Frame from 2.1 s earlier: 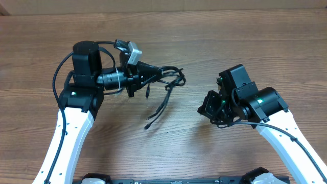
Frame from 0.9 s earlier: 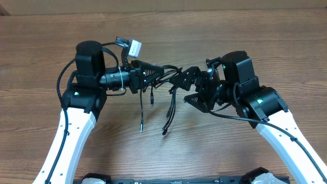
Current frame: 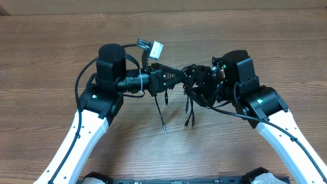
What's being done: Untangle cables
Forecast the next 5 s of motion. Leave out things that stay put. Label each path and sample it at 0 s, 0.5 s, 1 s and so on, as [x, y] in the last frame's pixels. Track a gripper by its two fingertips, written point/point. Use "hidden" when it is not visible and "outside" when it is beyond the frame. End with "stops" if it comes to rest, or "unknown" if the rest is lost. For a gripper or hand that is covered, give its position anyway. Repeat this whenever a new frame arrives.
tangled black cables: [180, 92] [186, 91] [186, 90] [183, 92] [181, 95] [179, 98] [175, 95] [171, 93] [168, 90] [163, 82] [179, 111]
robot's left gripper: [184, 75]/[184, 75] [186, 77]/[186, 77] [180, 80]/[187, 85] [173, 85]/[180, 90] [173, 84]/[174, 85] [166, 84]/[166, 84] [154, 89]/[154, 89] [150, 88]/[151, 88] [153, 80]/[153, 80] [139, 60]/[140, 60] [147, 72]/[156, 75]
robot's right gripper: [178, 78]/[185, 90] [183, 82]/[183, 82] [183, 83]/[183, 83] [183, 83]/[183, 83] [180, 86]/[180, 86] [177, 87]/[177, 87] [169, 84]/[169, 84] [166, 84]/[166, 84] [166, 90]/[166, 90] [167, 95]/[167, 95] [172, 100]/[172, 100]

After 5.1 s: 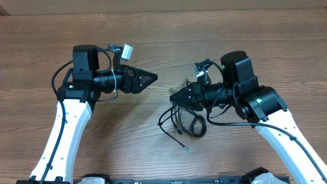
tangled black cables: [184, 119] [181, 109] [182, 94] [175, 100] [171, 95] [173, 93] [173, 92] [172, 90] [173, 90] [174, 93] [175, 95]
robot's left gripper: [146, 73]/[157, 77] [145, 79]/[157, 83] [127, 98]/[147, 96] [123, 99]/[144, 96] stops
robot's right gripper: [173, 100]/[173, 100] [173, 97]/[173, 97] [181, 73]/[181, 73] [167, 82]/[167, 82] [165, 108]/[186, 119] [184, 106]/[204, 120] [182, 102]/[202, 116] [182, 101]/[201, 115] [179, 107]/[196, 118] [183, 109]/[194, 116] [191, 117]/[191, 117]

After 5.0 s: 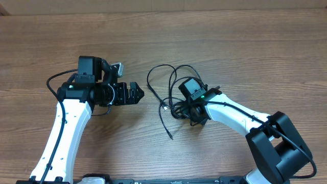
tangled black cables: [175, 95] [175, 105] [175, 112] [175, 115] [174, 115] [174, 112] [175, 113] [172, 115] [175, 107] [180, 97] [178, 97]
robot's left gripper: [122, 97]/[143, 94] [141, 100]/[141, 100] [166, 113]/[166, 113] [172, 115]/[174, 131] [175, 109]/[179, 136] [177, 109]/[180, 135] [180, 120]/[180, 121] [181, 118]/[181, 118] [185, 98]/[185, 98] [190, 77]/[190, 77] [189, 74]/[189, 74]
robot's right gripper: [191, 117]/[191, 117] [198, 132]/[198, 132] [194, 113]/[194, 113] [191, 107]/[191, 107] [188, 107]/[188, 107] [184, 105]/[184, 105] [184, 105]/[184, 105] [191, 112]/[191, 112] [198, 118]/[199, 118] [200, 118]/[200, 118] [197, 115]/[200, 117]

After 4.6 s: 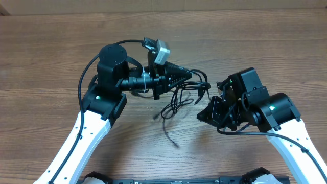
tangled black cables: [181, 95] [178, 97] [174, 100] [175, 100] [176, 99] [177, 97] [176, 99] [177, 100] stops
robot's left gripper: [190, 74]/[191, 74] [187, 77]/[187, 77] [183, 77]/[184, 77] [187, 80]/[187, 80] [192, 76]/[192, 76] [192, 69]/[192, 69] [186, 76]/[186, 76] [188, 79]/[188, 79] [192, 82]/[192, 82] [191, 81]/[191, 81] [190, 79]/[190, 79]
robot's right gripper: [200, 118]/[200, 118] [191, 109]/[198, 113] [183, 90]/[196, 106] [191, 87]/[198, 98] [201, 103]/[202, 104] [204, 110]/[205, 111] [189, 94]/[204, 114] [185, 93]/[200, 113] [186, 95]/[201, 115] [187, 95]/[202, 114] [187, 92]/[202, 112]

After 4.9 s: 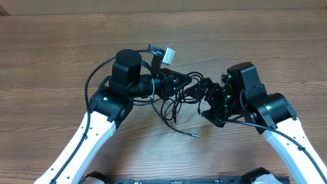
tangled black cables: [179, 100] [180, 102] [181, 103] [185, 120] [189, 125] stops
robot's left gripper: [190, 79]/[190, 79] [192, 75]/[192, 75] [192, 73]/[192, 74] [165, 50]/[165, 50] [165, 65]/[165, 65] [182, 95]/[189, 100] [195, 111]/[206, 118] [198, 118]/[209, 125] [202, 122]/[212, 129] [206, 120]/[211, 124] [205, 119]/[211, 123]
robot's right gripper: [187, 93]/[202, 113] [192, 89]/[205, 110] [199, 111]/[200, 113] [199, 114]/[206, 122] [203, 112]/[216, 126] [236, 105]/[253, 129] [240, 104]/[258, 127] stops

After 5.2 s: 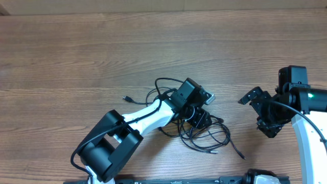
tangled black cables: [191, 126] [191, 126] [193, 111] [194, 100] [191, 101] [191, 101] [188, 103] [182, 109] [179, 112] [176, 110] [174, 109]
robot's left gripper: [204, 119]/[211, 124] [210, 124]/[210, 124] [210, 108]/[210, 108] [206, 84]/[206, 84] [205, 85]/[205, 85] [208, 83]/[208, 83] [169, 68]/[169, 68] [160, 68]/[160, 68] [160, 71]/[160, 71] [161, 81]/[162, 81] [158, 77]/[162, 78]
robot's right gripper: [240, 104]/[258, 126] [240, 103]/[258, 126] [238, 109]/[258, 130] [225, 99]/[241, 119] [205, 95]/[221, 109] [211, 96]/[232, 110] [215, 97]/[237, 111] [227, 103]/[228, 104] [222, 98]/[222, 98] [195, 63]/[195, 63] [197, 80]/[209, 92]

